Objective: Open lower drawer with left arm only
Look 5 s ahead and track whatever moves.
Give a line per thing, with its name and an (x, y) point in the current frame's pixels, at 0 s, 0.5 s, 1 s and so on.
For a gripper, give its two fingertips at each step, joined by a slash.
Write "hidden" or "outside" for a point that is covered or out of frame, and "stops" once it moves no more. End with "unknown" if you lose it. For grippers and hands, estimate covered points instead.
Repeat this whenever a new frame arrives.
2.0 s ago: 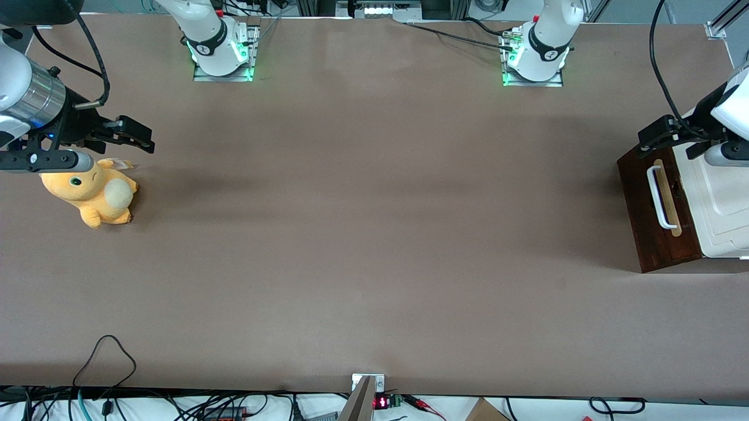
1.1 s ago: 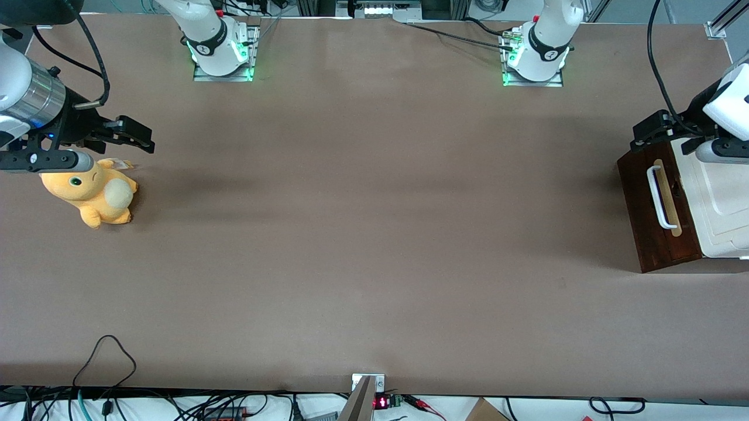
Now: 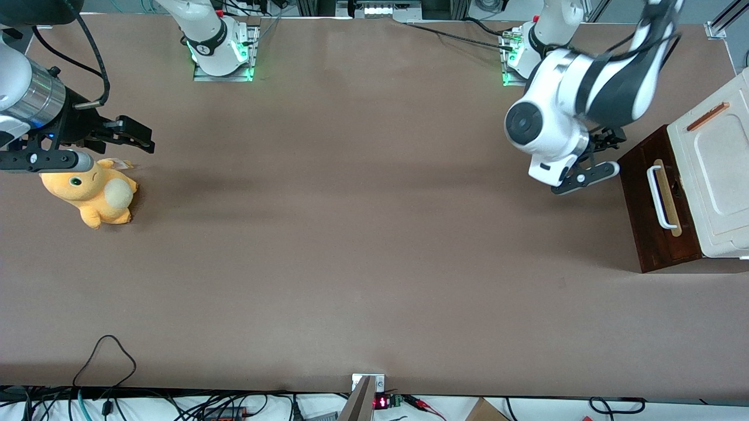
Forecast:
gripper: (577, 162)/(616, 146) (606, 175)/(640, 165) (629, 194)/(663, 187) (634, 196)/(667, 191) (643, 191)/(671, 181) (652, 195)/(677, 186) (660, 194)/(678, 187) (659, 194)/(676, 187) (658, 197)/(672, 192) stops

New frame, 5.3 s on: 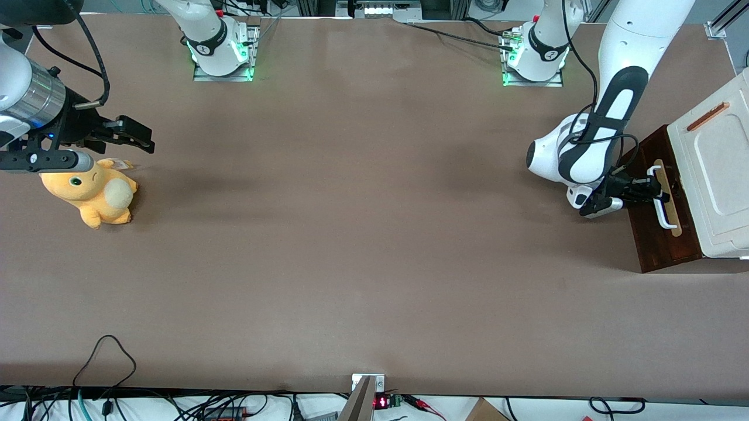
wooden lower drawer with white handle: (702, 196) (687, 197) (671, 197) (658, 197) (648, 196) stops
gripper: (664, 200)/(671, 198) (665, 200)/(670, 198) (642, 203)/(648, 201) (607, 201)/(612, 199) (602, 202)/(615, 198) (583, 200)/(613, 187) (564, 196)/(603, 183) (567, 180)/(613, 170) (610, 174)/(657, 170) (618, 171)/(665, 169) (620, 171)/(668, 169)

